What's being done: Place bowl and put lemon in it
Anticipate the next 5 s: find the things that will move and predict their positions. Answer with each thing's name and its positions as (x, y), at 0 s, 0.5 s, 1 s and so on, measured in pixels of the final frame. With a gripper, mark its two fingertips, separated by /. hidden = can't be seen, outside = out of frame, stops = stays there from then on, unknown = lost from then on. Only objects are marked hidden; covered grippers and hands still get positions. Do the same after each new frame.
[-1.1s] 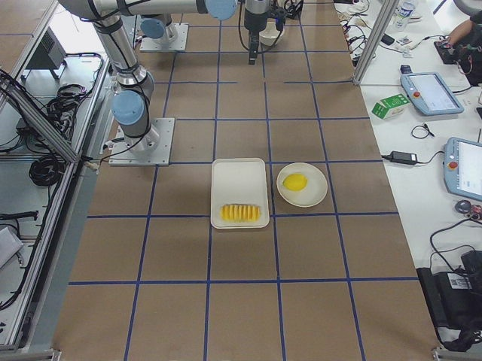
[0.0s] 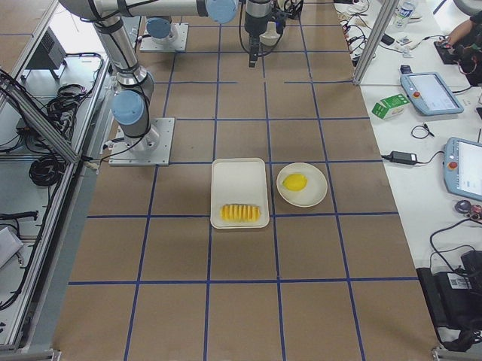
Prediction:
white bowl: (268, 34) hidden hidden hidden (268, 38) (269, 50) (270, 62) (269, 70) (267, 73) hidden hidden
yellow lemon: (294, 182) (294, 182) (294, 182) (294, 182) (294, 182) (294, 182) (294, 182) (294, 180) (293, 156) (291, 112) (285, 91)
right gripper: (252, 67)/(252, 61) (258, 85)/(258, 78) (273, 116)/(273, 109) (289, 150)/(289, 142) (299, 173)/(299, 164) (299, 180)/(297, 170) (298, 188)/(296, 176) (298, 188)/(296, 176) (296, 164)/(294, 153) (293, 120)/(292, 110) (286, 98)/(286, 89)
left gripper: outside outside outside outside (268, 34)/(268, 31) (268, 45)/(268, 42) (269, 56)/(269, 53) (267, 64)/(267, 61) (268, 63)/(268, 59) (271, 54)/(271, 50) outside

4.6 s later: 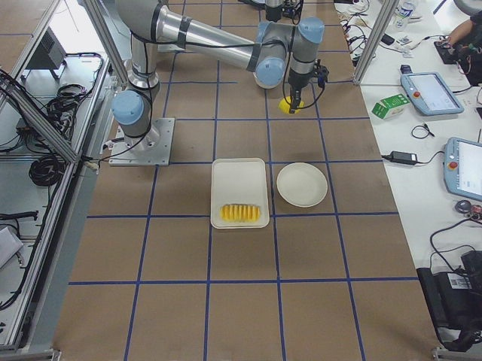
yellow lemon: (291, 105) (284, 88) (277, 71) (272, 65) (271, 69) (269, 73) stops
right gripper: (292, 113)/(292, 103) (285, 95)/(285, 86) (278, 78)/(278, 69) (274, 71)/(273, 62) (273, 75)/(271, 66) (271, 78)/(270, 70) (271, 77)/(270, 69) (272, 75)/(271, 68) (274, 72)/(273, 64) (266, 70)/(266, 64) (258, 69)/(258, 63)

